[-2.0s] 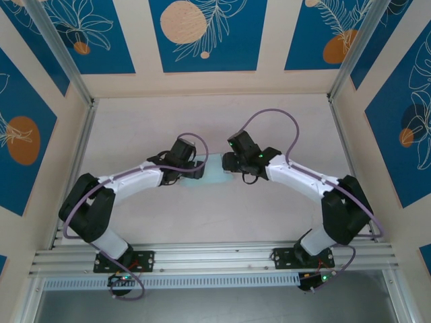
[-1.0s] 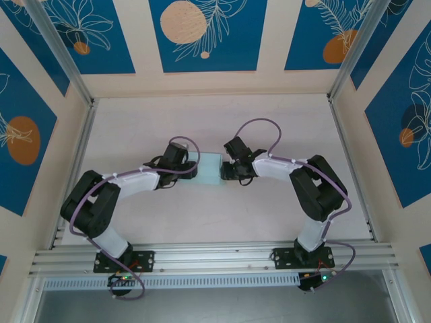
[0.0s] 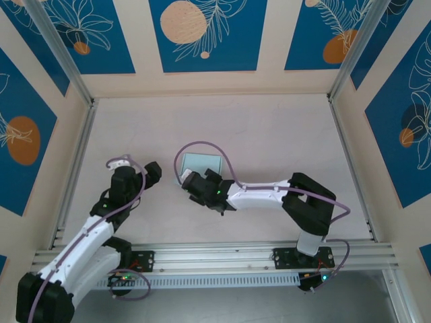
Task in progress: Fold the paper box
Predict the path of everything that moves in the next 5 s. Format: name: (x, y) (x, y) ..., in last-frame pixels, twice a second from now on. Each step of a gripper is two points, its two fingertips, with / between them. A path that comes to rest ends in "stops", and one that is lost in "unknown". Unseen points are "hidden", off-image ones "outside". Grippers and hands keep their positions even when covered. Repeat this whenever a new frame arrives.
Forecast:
light blue paper box: (201, 170) (202, 168) (205, 165) (204, 168) (208, 176) (208, 176) (207, 175) (207, 176) (210, 173) stops
robot's left gripper: (135, 176)/(154, 165) (130, 175)/(150, 164) (130, 175)/(149, 164) (133, 172)/(153, 163) (163, 159)/(179, 163) (177, 151)/(185, 163) (182, 157)/(185, 162) (187, 159)/(188, 162) (189, 159)/(189, 159) (188, 164)/(188, 164) (188, 164)/(188, 164)
robot's right gripper: (198, 190)/(208, 175) (197, 182)/(203, 173) (197, 171)/(197, 171) (197, 160)/(197, 160) (207, 165)/(208, 165) (206, 163)/(206, 163) (205, 163)/(205, 163) (205, 163)/(205, 162) (205, 160)/(209, 156) (229, 149)/(237, 146) (233, 170)/(240, 167)

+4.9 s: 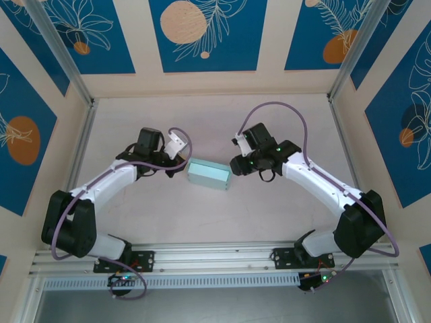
robot's right gripper: (234, 167)/(241, 164) (234, 168)/(241, 165) (232, 163)/(234, 163) (231, 162)/(233, 161) (229, 162)/(232, 162) (228, 163)/(232, 163) (229, 165)/(232, 164) (228, 166)/(235, 164) (230, 163)/(231, 163) (229, 162)/(230, 162) (227, 161)/(228, 161)

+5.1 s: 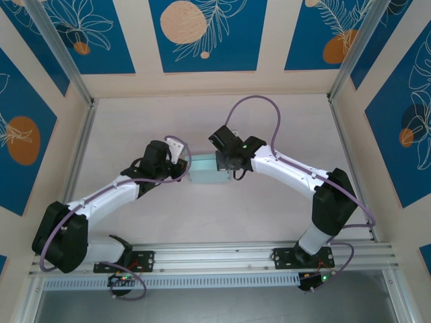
light blue paper box: (209, 169) (208, 169) (207, 170) (206, 172) (205, 173) (205, 173) (205, 174) stops
robot's left gripper: (186, 163)/(186, 163) (186, 162)/(186, 162) (186, 162)/(186, 162) (184, 163)/(191, 166) (176, 161)/(184, 164) (177, 165)/(183, 169) (180, 167)/(183, 168) (181, 167)/(182, 167) (183, 167)/(183, 167) (178, 168)/(182, 167) (174, 176)/(181, 176)
robot's right gripper: (227, 160)/(227, 160) (227, 161)/(227, 161) (227, 162)/(227, 162) (226, 166)/(227, 166) (226, 167)/(226, 167) (225, 167)/(225, 167) stops

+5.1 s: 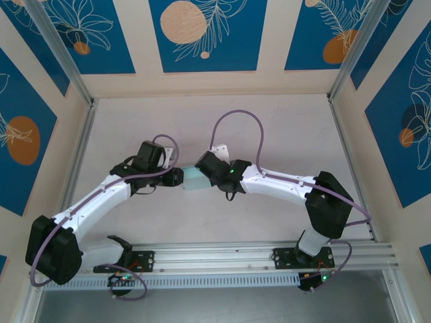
robot's left gripper: (174, 176)/(182, 177) (178, 175)/(180, 175) (181, 174)/(181, 174) (181, 170)/(181, 170) (181, 170)/(181, 170) (177, 173)/(177, 173) (164, 166)/(181, 165) (165, 164)/(187, 165) (170, 164)/(186, 165) (173, 165)/(186, 166) (174, 167)/(186, 167)
robot's right gripper: (222, 168)/(223, 168) (222, 168)/(223, 168) (223, 168)/(223, 168) (223, 168)/(223, 168) (222, 167)/(223, 167) (219, 168)/(219, 168) (219, 168)/(219, 168) (219, 169)/(219, 168) (218, 169)/(219, 169) (217, 170)/(219, 170) (212, 176)/(222, 172)

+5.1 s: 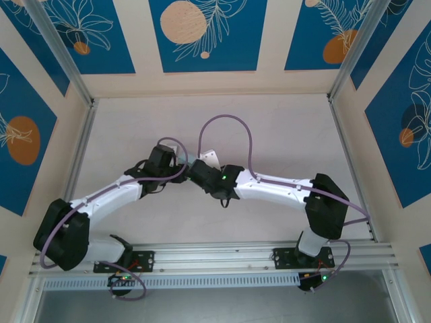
light blue paper box: (198, 169) (200, 169) (200, 170) (200, 170) (200, 171) (199, 172) (199, 174) (199, 178) (204, 176) (216, 168) (224, 166)
robot's left gripper: (174, 169)/(186, 170) (170, 177)/(183, 178) (165, 152)/(189, 155) (173, 152)/(193, 155) (179, 156)/(190, 157) (178, 159)/(184, 158) (172, 176)/(178, 175) (168, 187)/(178, 185) (174, 185)/(184, 183) (194, 176)/(201, 174) (204, 178)/(215, 176)
robot's right gripper: (210, 176)/(220, 172) (210, 163)/(225, 161) (210, 163)/(229, 164) (211, 169)/(228, 171) (209, 171)/(219, 173) (209, 170)/(217, 171) (208, 183)/(216, 183) (215, 191)/(228, 191) (210, 186)/(222, 189) (224, 172)/(234, 175) (237, 169)/(248, 172)

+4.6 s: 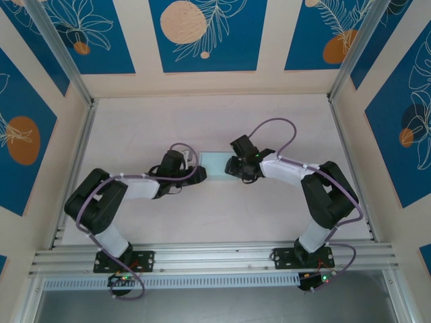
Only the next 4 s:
robot's left gripper: (199, 176)/(206, 174) (201, 176)/(214, 173) (164, 150)/(187, 151) (124, 164)/(150, 165) (122, 166)/(147, 166) (133, 157)/(156, 160) (129, 152)/(152, 154) stops
robot's right gripper: (229, 170)/(239, 173) (236, 167)/(249, 171) (256, 151)/(280, 156) (280, 154)/(304, 158) (283, 151)/(307, 155) (284, 151)/(307, 155) (277, 152)/(299, 153) (274, 151)/(296, 151) (274, 151)/(296, 151)

